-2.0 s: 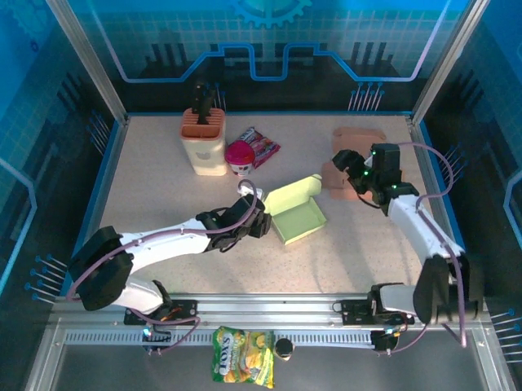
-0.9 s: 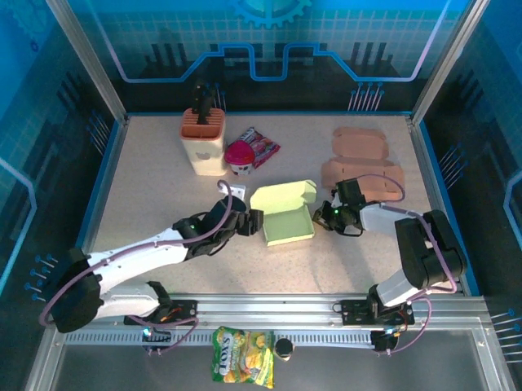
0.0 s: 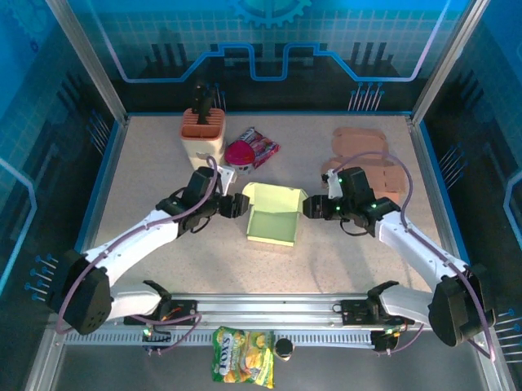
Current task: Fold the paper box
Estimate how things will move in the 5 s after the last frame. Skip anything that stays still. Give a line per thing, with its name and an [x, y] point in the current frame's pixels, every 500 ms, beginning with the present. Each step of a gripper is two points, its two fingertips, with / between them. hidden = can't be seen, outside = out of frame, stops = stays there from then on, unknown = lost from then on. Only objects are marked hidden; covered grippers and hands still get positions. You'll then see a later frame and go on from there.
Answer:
light green paper box: [274, 214] [274, 213] [274, 212] [274, 210] [278, 211] [278, 211] [278, 211] [275, 212] [276, 206] [278, 201] [282, 202]
robot's left gripper: [227, 194]/[245, 200] [236, 188]/[253, 195] [242, 187]/[252, 191] [245, 188]/[253, 192] [230, 178]/[248, 185] [235, 188]/[250, 194] [241, 190]/[250, 194] [249, 192]/[252, 193] [250, 189]/[250, 189] [256, 181]/[256, 181] [258, 183]/[258, 184]
robot's right gripper: [305, 207]/[320, 207] [302, 198]/[315, 197] [302, 198]/[310, 196] [303, 196]/[306, 196] [306, 194]/[306, 194] [306, 194]/[306, 194] [305, 194]/[305, 194] [303, 195]/[303, 195] [301, 194]/[301, 194] [303, 185]/[303, 185] [303, 186]/[303, 186]

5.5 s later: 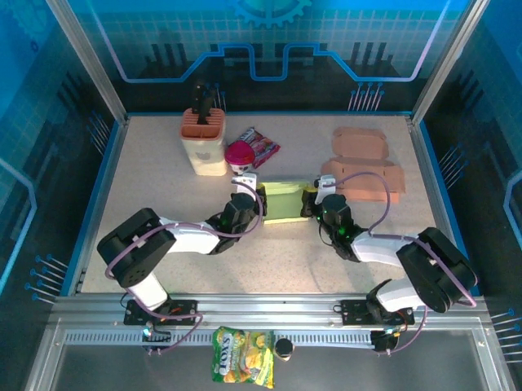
robot's left gripper: [261, 186]/[261, 186] [263, 184]/[263, 184] [266, 188]/[266, 188] [268, 191]/[268, 191] [268, 190]/[268, 190] [270, 187]/[270, 187] [271, 185]/[271, 185] [270, 186]/[271, 186] [268, 192]/[270, 193] [261, 199]/[271, 200] [256, 205]/[273, 206]
robot's right gripper: [306, 189]/[306, 189] [307, 190]/[308, 190] [302, 196]/[310, 195] [294, 212]/[316, 208] [309, 188]/[327, 195] [313, 180]/[324, 191] [309, 186]/[317, 195] [307, 189]/[314, 197] [306, 196]/[313, 203] [305, 201]/[313, 207] [306, 201]/[313, 206]

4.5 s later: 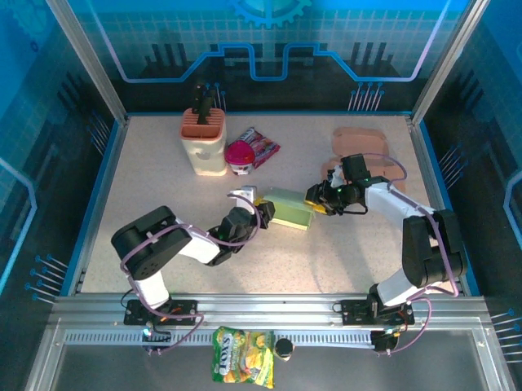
light green paper box: [288, 209] [288, 209] [288, 209] [288, 210] [288, 212] [286, 214] [280, 219] [274, 224] [273, 222] [271, 220] [272, 217]
robot's left gripper: [261, 199]/[271, 200] [257, 205]/[273, 206] [252, 221]/[269, 221] [240, 201]/[259, 196] [254, 200]/[273, 199] [257, 203]/[270, 202] [253, 212]/[261, 211] [246, 221]/[252, 220] [247, 221]/[251, 220] [245, 220]/[248, 219] [240, 222]/[253, 224]
robot's right gripper: [305, 201]/[313, 207] [306, 201]/[313, 206] [307, 204]/[314, 208] [308, 207]/[318, 212] [304, 212]/[315, 216] [304, 213]/[312, 216] [297, 216]/[305, 218] [288, 224]/[302, 227] [285, 221]/[298, 227] [278, 215]/[285, 221] [279, 212]/[283, 217]

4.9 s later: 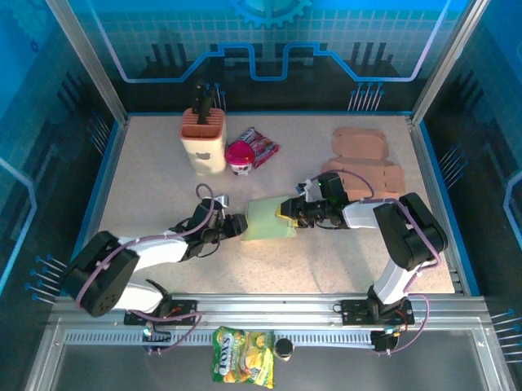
light green paper box: [270, 218] [281, 213] [287, 212] [288, 214] [288, 219] [279, 231] [274, 236] stops
robot's left gripper: [237, 224]/[246, 221] [254, 220]/[268, 236] [265, 214]/[273, 234] [273, 214]/[277, 227] [274, 218]/[277, 229] [267, 233]/[270, 245] [261, 236]/[265, 247] [260, 231]/[265, 245] stops
robot's right gripper: [277, 214]/[282, 219] [288, 208]/[292, 214] [294, 210]/[297, 217] [294, 209]/[297, 217] [302, 198]/[306, 216] [324, 201]/[333, 214] [305, 236]/[317, 245] [291, 228]/[302, 241] [291, 229]/[298, 238] [308, 214]/[319, 219] [299, 221]/[311, 219]

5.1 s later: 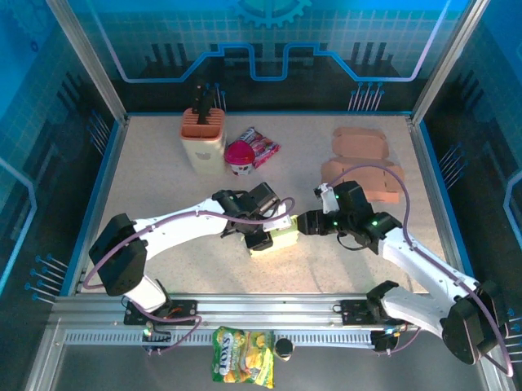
robot's left gripper: [262, 230]/[267, 243] [262, 230]/[267, 243] [262, 230]/[267, 243] [262, 230]/[267, 243] [262, 229]/[266, 242] [261, 222]/[269, 240] [248, 215]/[259, 229] [231, 227]/[242, 233] [239, 231]/[246, 236] [242, 229]/[246, 231] [244, 229]/[244, 229]
robot's right gripper: [298, 222]/[310, 220] [295, 220]/[305, 217] [296, 220]/[302, 218] [298, 221]/[299, 220] stops

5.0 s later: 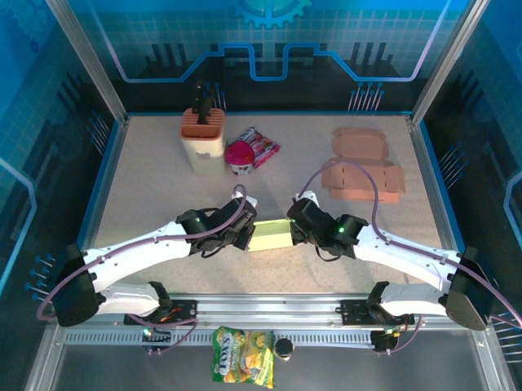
light green paper box: [271, 235] [271, 235] [273, 234] [274, 235] [276, 238] [279, 242] stops
robot's left gripper: [245, 229]/[245, 229] [246, 229]/[246, 229] [248, 228]/[248, 228] [250, 229]/[251, 229] [253, 236]/[254, 236] [254, 236]/[254, 236] [255, 236]/[255, 236] [253, 236]/[258, 237] [247, 231]/[265, 232] [246, 236]/[260, 235] [251, 239]/[260, 238]
robot's right gripper: [300, 224]/[300, 224] [299, 225]/[299, 225] [301, 225]/[301, 225] [302, 225]/[302, 225] [295, 235]/[309, 233] [295, 234]/[311, 244] [297, 229]/[303, 248] [302, 232]/[305, 244] [302, 235]/[305, 246] stops

